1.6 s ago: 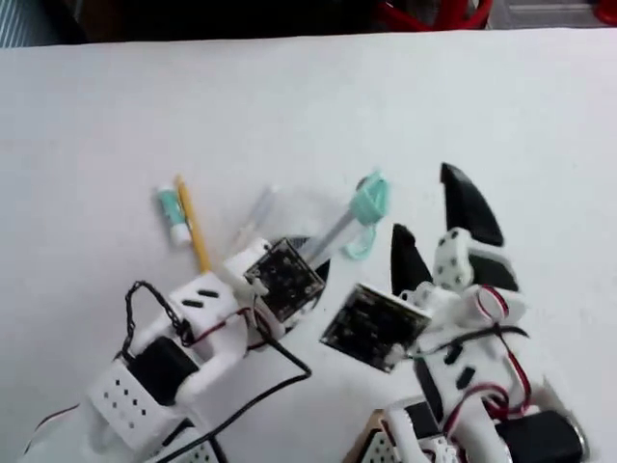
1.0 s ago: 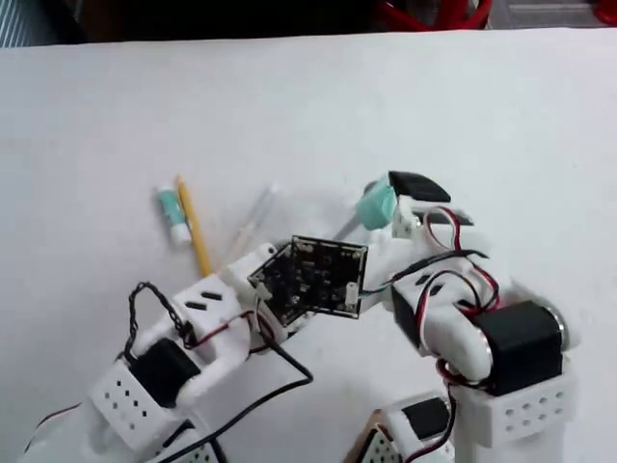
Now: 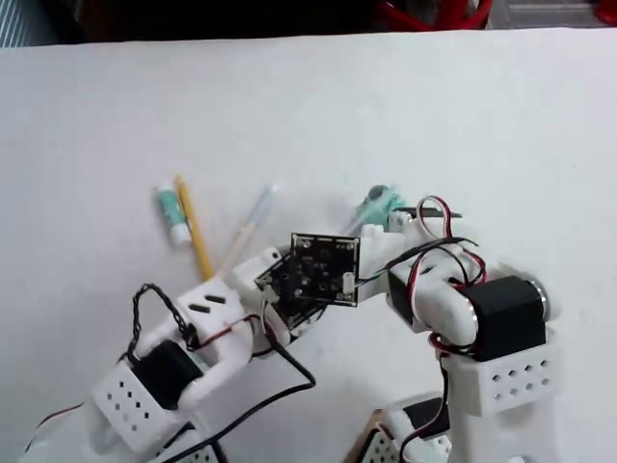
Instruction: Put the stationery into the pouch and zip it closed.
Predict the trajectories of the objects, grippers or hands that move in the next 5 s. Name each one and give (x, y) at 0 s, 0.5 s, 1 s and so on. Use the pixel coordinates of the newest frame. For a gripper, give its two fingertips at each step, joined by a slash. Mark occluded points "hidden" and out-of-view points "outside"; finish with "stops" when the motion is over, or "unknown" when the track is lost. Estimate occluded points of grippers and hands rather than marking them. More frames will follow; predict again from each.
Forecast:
clear pouch with teal zipper: (347, 236) (352, 238) (357, 240) (351, 224) (346, 192) (350, 179) (360, 183) (371, 183) (342, 169) (329, 176) (327, 186)
left gripper: (315, 241)/(331, 258) (319, 240)/(336, 265) (323, 240)/(341, 272) (312, 223)/(346, 248) (303, 199)/(340, 226) (314, 191)/(347, 229) (331, 188)/(355, 212) (335, 177)/(357, 202) (313, 182)/(329, 194) (282, 186)/(309, 203) (268, 196)/(296, 213)
right gripper: (373, 225)/(388, 209) (362, 241)/(377, 222) (351, 258)/(366, 235) (341, 243)/(349, 216) (362, 194)/(362, 166) (391, 162)/(390, 130) (378, 185)/(371, 158) (372, 181)/(370, 159) (331, 188)/(335, 154) (292, 199)/(308, 156) (276, 203)/(301, 157)

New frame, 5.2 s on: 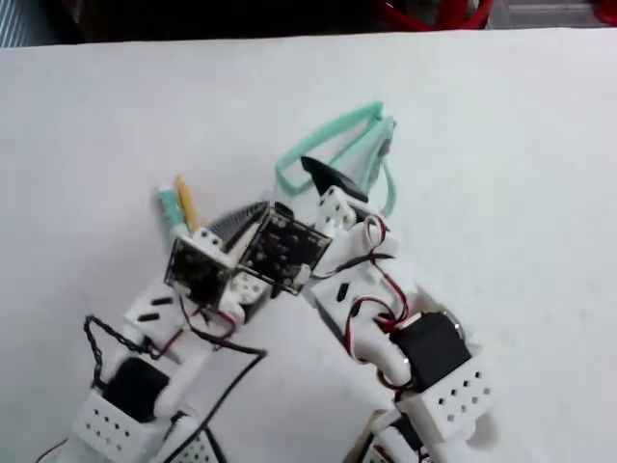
clear pouch with teal zipper: (326, 188) (326, 191) (330, 193) (321, 187) (312, 181) (310, 179) (313, 181) (308, 179) (315, 180) (318, 184) (317, 186)
left gripper: (269, 202)/(291, 214) (273, 191)/(291, 205) (278, 176)/(297, 190) (270, 171)/(297, 182) (262, 167)/(297, 175) (260, 166)/(299, 173) (262, 168)/(301, 176) (262, 171)/(302, 180) (270, 174)/(309, 185) (272, 177)/(312, 188) (272, 179)/(313, 189)
right gripper: (276, 203)/(302, 156) (277, 203)/(301, 159) (280, 203)/(303, 161) (337, 158)/(375, 120) (394, 113)/(448, 80) (407, 80)/(460, 58) (390, 56)/(430, 48) (361, 80)/(394, 61) (381, 84)/(425, 79) (348, 102)/(389, 107) (329, 113)/(367, 116)

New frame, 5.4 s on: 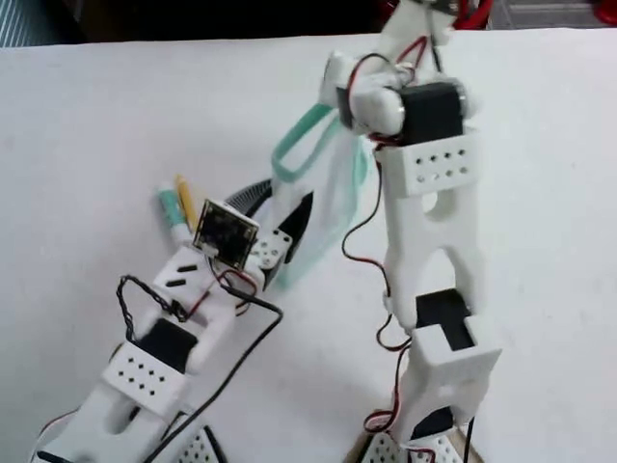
clear pouch with teal zipper: (319, 186) (318, 190) (315, 194) (297, 182) (313, 180) (335, 180) (339, 180) (343, 179) stops
left gripper: (272, 179)/(313, 191) (272, 180)/(314, 192) (274, 188)/(318, 199) (266, 177)/(315, 191) (245, 199)/(304, 222) (224, 216)/(284, 248) (228, 218)/(274, 244) (231, 220)/(265, 241) (232, 225)/(262, 244) (236, 230)/(263, 247) (241, 232)/(263, 245)
right gripper: (345, 104)/(381, 110) (326, 118)/(358, 121) (332, 124)/(352, 126) (339, 125)/(352, 128) (352, 116)/(365, 121) (371, 110)/(383, 116) (377, 110)/(389, 116) (383, 110)/(394, 116) (383, 110)/(394, 116) (384, 110)/(395, 116) (389, 109)/(401, 115)

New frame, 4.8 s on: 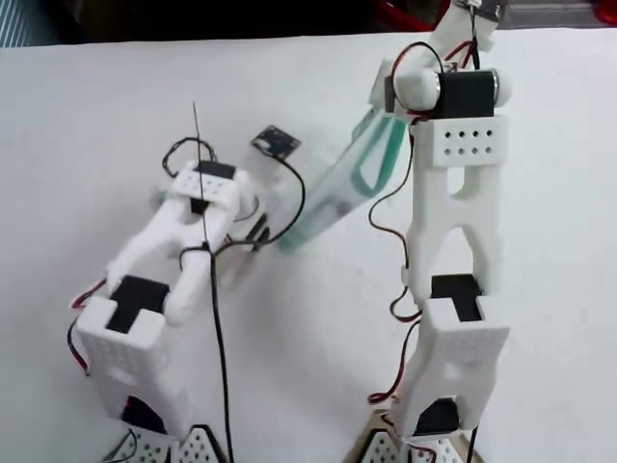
lavender and pink pen: (255, 239) (255, 239) (251, 236) (252, 236) (248, 220) (225, 137) (256, 85) (331, 98) (337, 116) (346, 120) (357, 103)
left gripper: (240, 232)/(263, 246) (242, 232)/(262, 243) (237, 223)/(260, 240) (242, 230)/(258, 242) (241, 221)/(253, 228) (217, 147)/(238, 149) (247, 79)/(281, 81) (325, 93)/(357, 98) (329, 111)/(359, 118) (338, 111)/(366, 121) (349, 89)/(376, 99)
right gripper: (386, 110)/(397, 116) (394, 108)/(406, 114) (393, 108)/(405, 114) (400, 108)/(412, 114) (402, 107)/(413, 113) (380, 105)/(392, 111) (365, 102)/(377, 108) (372, 102)/(384, 108) stops

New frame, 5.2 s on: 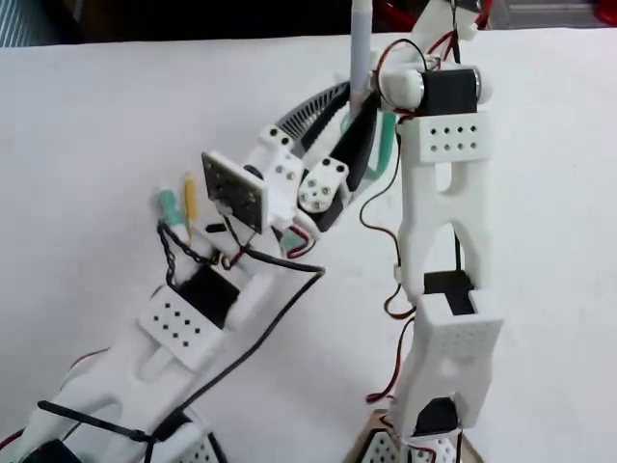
clear pouch with teal zipper: (342, 174) (342, 174) (355, 176) (353, 176) (332, 182) (312, 187) (301, 190) (293, 191) (320, 189) (328, 179) (335, 178)
lavender and pink pen: (359, 98) (335, 95) (320, 63) (308, 64) (225, 87) (165, 134) (173, 174) (185, 164) (218, 171) (207, 172) (209, 170)
left gripper: (351, 82)/(377, 92) (326, 81)/(354, 91) (308, 50)/(339, 55) (298, 56)/(326, 60) (219, 90)/(248, 90) (163, 144)/(192, 141) (169, 181)/(199, 180) (178, 165)/(209, 166) (209, 169)/(238, 172) (199, 171)/(224, 172) (202, 172)/(228, 173)
right gripper: (375, 102)/(387, 108) (374, 102)/(386, 108) (391, 104)/(403, 108) (391, 104)/(403, 108) (349, 117)/(361, 119) (309, 129)/(322, 130) (292, 135)/(305, 135) (278, 139)/(290, 138) (339, 124)/(351, 128) (376, 125)/(386, 132) (399, 132)/(408, 141)

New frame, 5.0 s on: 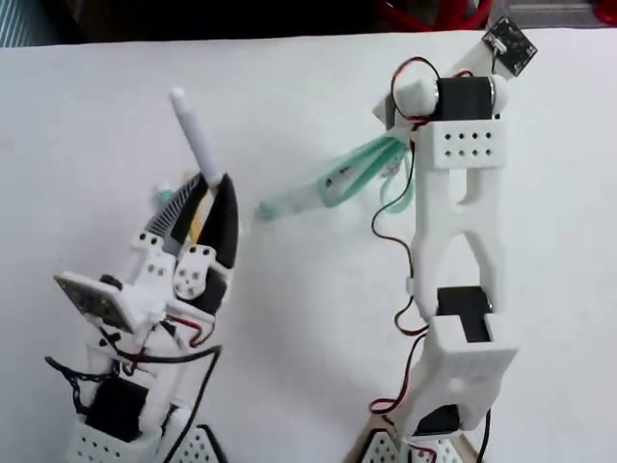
clear pouch with teal zipper: (335, 178) (335, 178) (335, 178) (335, 177) (335, 176) (338, 177) (339, 178) (340, 176) (340, 170) (338, 163) (337, 159)
lavender and pink pen: (209, 170) (285, 96) (361, 111) (359, 119) (357, 126) (330, 166) (312, 194) hidden hidden hidden hidden
left gripper: (202, 172)/(228, 173) (276, 88)/(305, 93) (352, 97)/(378, 107) (351, 106)/(375, 116) (350, 115)/(371, 126) (340, 137)/(365, 151) (329, 165)/(359, 183) (325, 158)/(358, 180) (327, 144)/(357, 164) (332, 140)/(353, 154) (335, 138)/(351, 148)
right gripper: (399, 132)/(408, 141) (399, 130)/(408, 139) (396, 129)/(405, 138) (397, 127)/(405, 136) (397, 125)/(406, 134) (400, 123)/(408, 131) (400, 122)/(409, 130) (402, 121)/(411, 130) (403, 118)/(413, 126) (403, 115)/(414, 119) (403, 113)/(415, 116)

